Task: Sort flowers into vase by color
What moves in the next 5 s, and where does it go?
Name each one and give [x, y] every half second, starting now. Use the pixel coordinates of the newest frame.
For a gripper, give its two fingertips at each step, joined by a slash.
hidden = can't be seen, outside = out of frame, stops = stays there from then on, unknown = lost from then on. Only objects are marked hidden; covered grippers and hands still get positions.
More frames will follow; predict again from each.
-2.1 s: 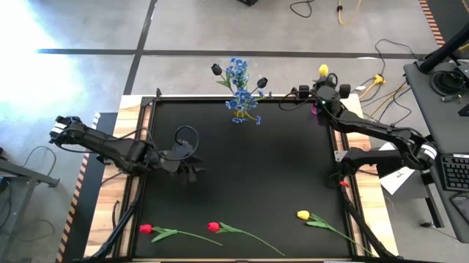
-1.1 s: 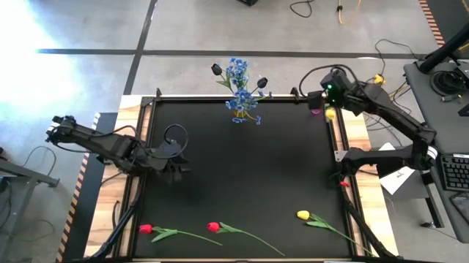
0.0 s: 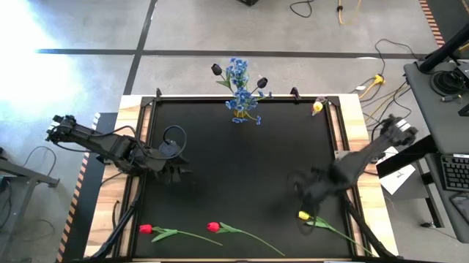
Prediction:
yellow tulip: [323, 225] [323, 225] [324, 222] [292, 192] [303, 150] [315, 108] [326, 66] [326, 68] [324, 75] [315, 77] [312, 79]
right gripper: [303, 201]/[315, 210] [314, 226]/[322, 216] [316, 219]/[318, 216] [286, 187]/[289, 185] [299, 146]/[302, 144] [312, 104]/[315, 103] [325, 63]/[328, 63] [325, 65]/[328, 65] [322, 71]/[327, 71] [313, 76]/[326, 75] [302, 94]/[314, 100]

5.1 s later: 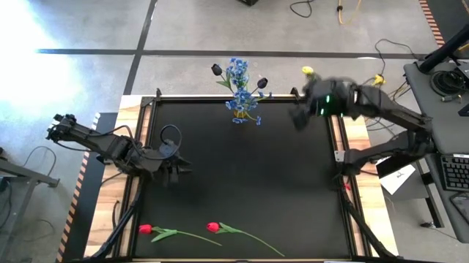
yellow tulip: [311, 80] [311, 79] [311, 79] [311, 79] [311, 79] [311, 79] [311, 79] [312, 79] [313, 79] [321, 77] [328, 74]
red tulip: [236, 232] [236, 232] [236, 232] [236, 233] [242, 221] [271, 156] [300, 90] [327, 57] [327, 54] [329, 44] [325, 55]
left gripper: [193, 171]/[191, 164] [194, 173]/[193, 165] [195, 174]/[194, 166] [191, 182]/[191, 175] [188, 187]/[188, 180] [191, 175]/[190, 167] [193, 162]/[192, 155] [203, 143]/[200, 137] [204, 130]/[200, 123] [193, 128]/[189, 121] [192, 122]/[187, 116]
right gripper: [300, 99]/[311, 106] [272, 155]/[281, 154] [243, 212]/[251, 203] [233, 228]/[238, 221] [236, 219]/[237, 216] [267, 152]/[270, 150] [299, 85]/[303, 85] [329, 49]/[332, 49] [328, 45]/[331, 45] [331, 31]/[335, 32] [327, 45]/[330, 45]

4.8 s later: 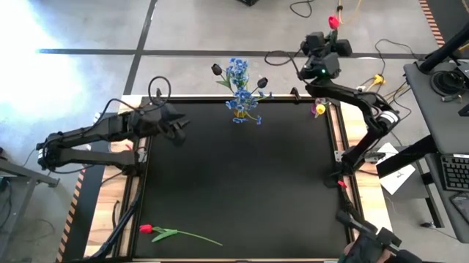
yellow tulip: [320, 109] [322, 112] [325, 113] [328, 115] [331, 116] hidden hidden [328, 111] stops
yellow tulip: [322, 77] [336, 71] [334, 71] [332, 69] [327, 67] stops
red tulip: [327, 50] [323, 62] [320, 64] [317, 69] [315, 74] [314, 78] [309, 81] [303, 84] stops
left gripper: [191, 121]/[186, 115] [193, 123]/[189, 117] [193, 123]/[189, 117] [193, 123]/[189, 118] [192, 126]/[188, 120] [189, 128]/[185, 121] [188, 133]/[184, 124] [186, 137]/[183, 126] [178, 179]/[176, 168] [169, 221]/[168, 209] [166, 237]/[166, 229]
right gripper: [328, 39]/[332, 40] [324, 53]/[328, 53] [320, 56]/[323, 56] [317, 62]/[321, 62] [315, 67]/[319, 67] [314, 72]/[318, 72] [312, 74]/[322, 72] [311, 75]/[326, 72] [295, 117]/[305, 107] [280, 158]/[285, 142] [271, 197]/[270, 173]

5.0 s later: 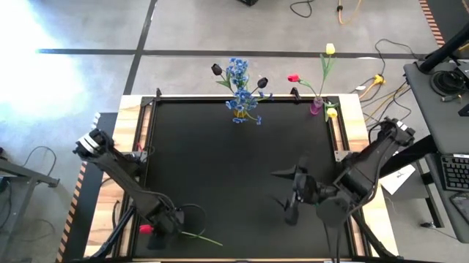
red tulip: [171, 233] [180, 224] [207, 188] [242, 184] [248, 189] [248, 190] [250, 183] [265, 148] [313, 93] [341, 63] [342, 67]
left gripper: [166, 237]/[166, 229] [171, 225]/[171, 221] [195, 187]/[193, 184] [233, 178]/[232, 175] [240, 178]/[237, 175] [240, 179]/[237, 175] [237, 180]/[231, 169] [218, 171]/[216, 162] [200, 179]/[197, 173] [189, 178]/[185, 175] [189, 164]/[184, 163]
right gripper: [271, 197]/[270, 173] [278, 185]/[280, 162] [278, 175]/[284, 156] [265, 182]/[273, 159] [243, 192]/[241, 178] [247, 188]/[245, 184] [248, 181]/[247, 178] [265, 146]/[265, 143] [314, 89]/[316, 89] [343, 58]/[346, 60] [345, 62]/[348, 64]

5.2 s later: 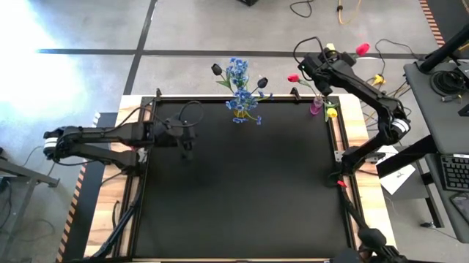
red tulip: [344, 67] [343, 72] [341, 76] [340, 78] [342, 79] [345, 78] stops
left gripper: [189, 160]/[184, 159] [187, 161]/[182, 159] [183, 161]/[178, 159] [180, 161]/[176, 159] [179, 157]/[177, 153] [179, 145]/[182, 136] [182, 141]/[183, 134] [179, 129]/[178, 123] [181, 132]/[181, 126] [184, 135]/[184, 129] [188, 134]/[187, 128]
right gripper: [347, 62]/[350, 64] [346, 66]/[349, 69] [343, 71]/[346, 73] [339, 72]/[344, 77] [336, 70]/[346, 80] [334, 70]/[346, 82] [324, 76]/[338, 88] [297, 105]/[316, 105] [289, 172]/[302, 153] [292, 189]/[299, 168] [298, 166]/[302, 156]

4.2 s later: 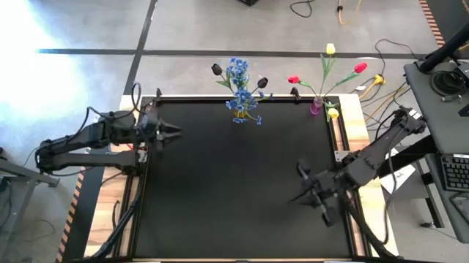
left gripper: [182, 135]/[182, 129] [186, 135]/[186, 129] [189, 134]/[189, 128] [190, 137]/[189, 131] [189, 142]/[189, 136] [188, 145]/[188, 139] [188, 148]/[188, 142] [188, 151]/[188, 145] stops
right gripper: [288, 202]/[298, 175] [294, 180]/[300, 163] [301, 157]/[303, 152] [304, 151]/[304, 149] [305, 155]/[305, 153] [304, 157]/[304, 154] stops

